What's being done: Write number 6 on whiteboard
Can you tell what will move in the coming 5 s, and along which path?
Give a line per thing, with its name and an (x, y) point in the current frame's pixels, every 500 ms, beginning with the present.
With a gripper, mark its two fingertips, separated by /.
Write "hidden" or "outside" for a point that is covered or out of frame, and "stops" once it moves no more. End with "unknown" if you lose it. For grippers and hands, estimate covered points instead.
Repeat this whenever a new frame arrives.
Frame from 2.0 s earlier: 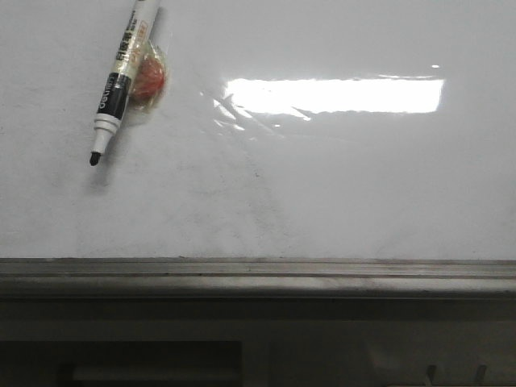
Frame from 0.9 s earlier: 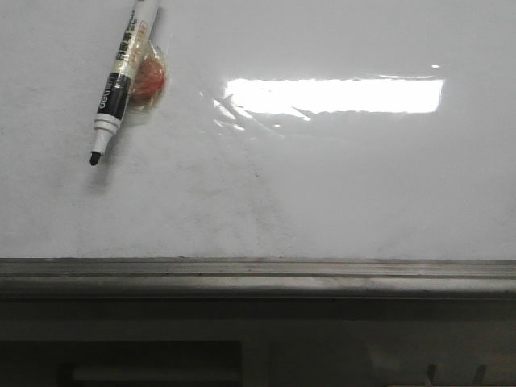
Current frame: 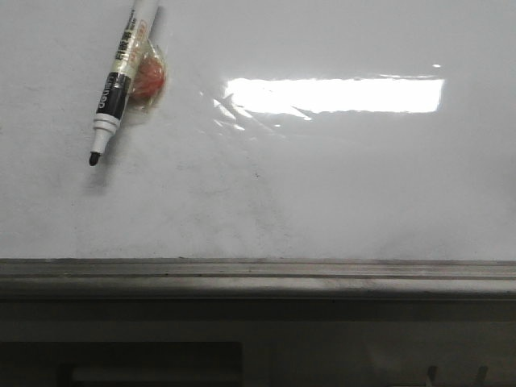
whiteboard marker with taped red magnet: (131, 61) (131, 61) (131, 61) (131, 61) (145, 61) (210, 79) (270, 88) (296, 74) (313, 52) (352, 19) (397, 6)
left gripper: outside outside outside (169, 99)/(121, 93) (152, 114)/(129, 96) (179, 158)/(165, 132) (226, 170)/(210, 141) (252, 156)/(236, 129) (252, 104)/(222, 80) (247, 35)/(198, 16) outside
right gripper: outside outside outside outside outside (510, 24)/(514, 4) (412, 49)/(416, 1) (355, 65)/(346, 5) (366, 33)/(346, 7) (392, 6)/(375, 0) outside

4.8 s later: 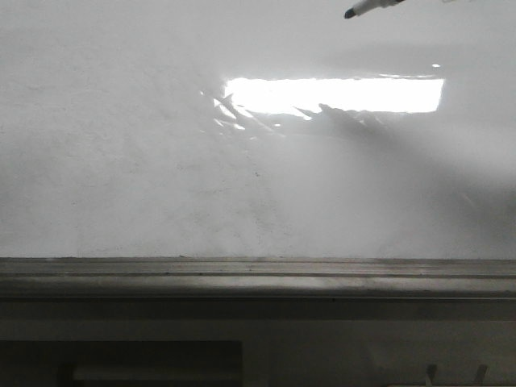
whiteboard marker with taped red magnet: (379, 3) (423, 11) (411, 44) (400, 69) (390, 59) (367, 45) (343, 32) (336, 25) (212, 11) (128, 42) (86, 67)
left gripper: outside outside outside outside outside outside (325, 86)/(290, 69) (320, 96)/(293, 69) (247, 29)/(215, 24) (162, 74)/(133, 65) (111, 121)/(87, 105)
right gripper: outside outside outside (454, 50)/(438, 23) (469, 31)/(453, 4) outside outside outside outside outside outside

